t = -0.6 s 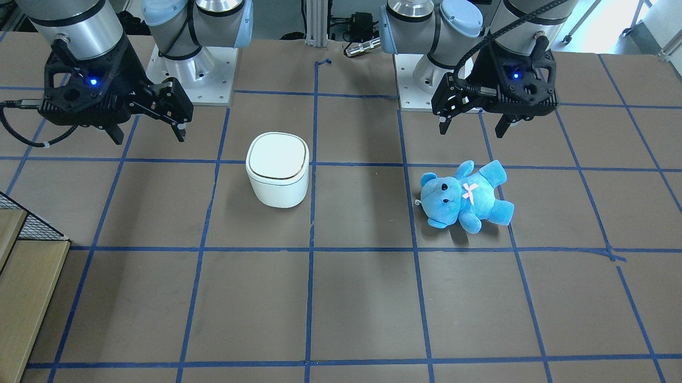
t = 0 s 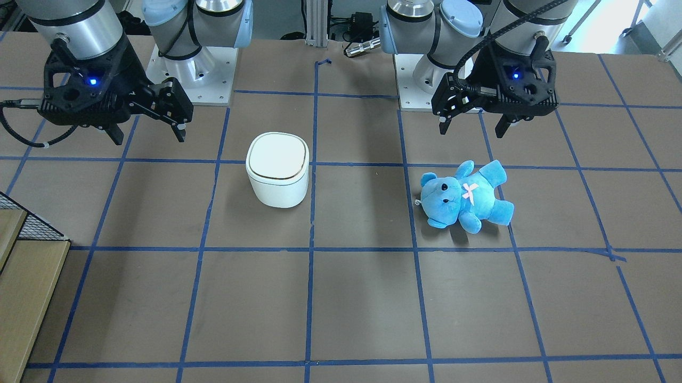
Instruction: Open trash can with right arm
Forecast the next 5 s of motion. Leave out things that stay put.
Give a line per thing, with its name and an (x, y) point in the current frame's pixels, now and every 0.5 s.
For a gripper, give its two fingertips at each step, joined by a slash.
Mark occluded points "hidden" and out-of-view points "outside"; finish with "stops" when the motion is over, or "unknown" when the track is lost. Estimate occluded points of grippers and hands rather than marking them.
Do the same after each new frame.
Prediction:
robot's right gripper: (178, 135)/(120, 135) (178, 135)/(120, 135) (178, 135)/(120, 135) (190, 135)/(134, 130) (236, 133)/(209, 128) (263, 125)/(263, 125) (263, 122)/(263, 122) (251, 124)/(251, 124) (248, 131)/(248, 131) (252, 136)/(252, 136) (253, 136)/(253, 136)

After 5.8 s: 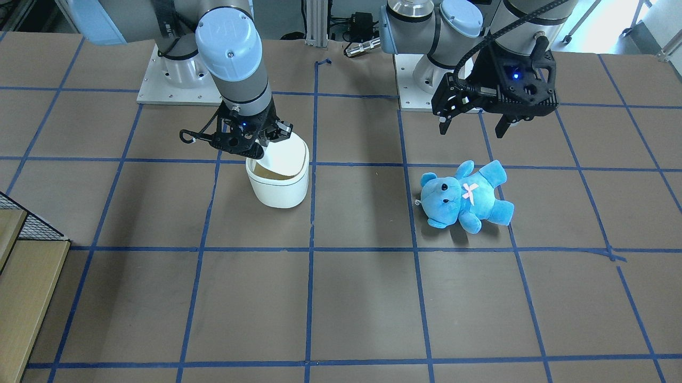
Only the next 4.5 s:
robot's right gripper: (256, 130)/(256, 130) (250, 120)/(250, 120) (219, 128)/(207, 125) (189, 136)/(133, 128) (174, 141)/(114, 138) (160, 154)/(98, 151) (160, 141)/(99, 135) (149, 143)/(87, 135) (160, 140)/(99, 133) (167, 140)/(107, 134)

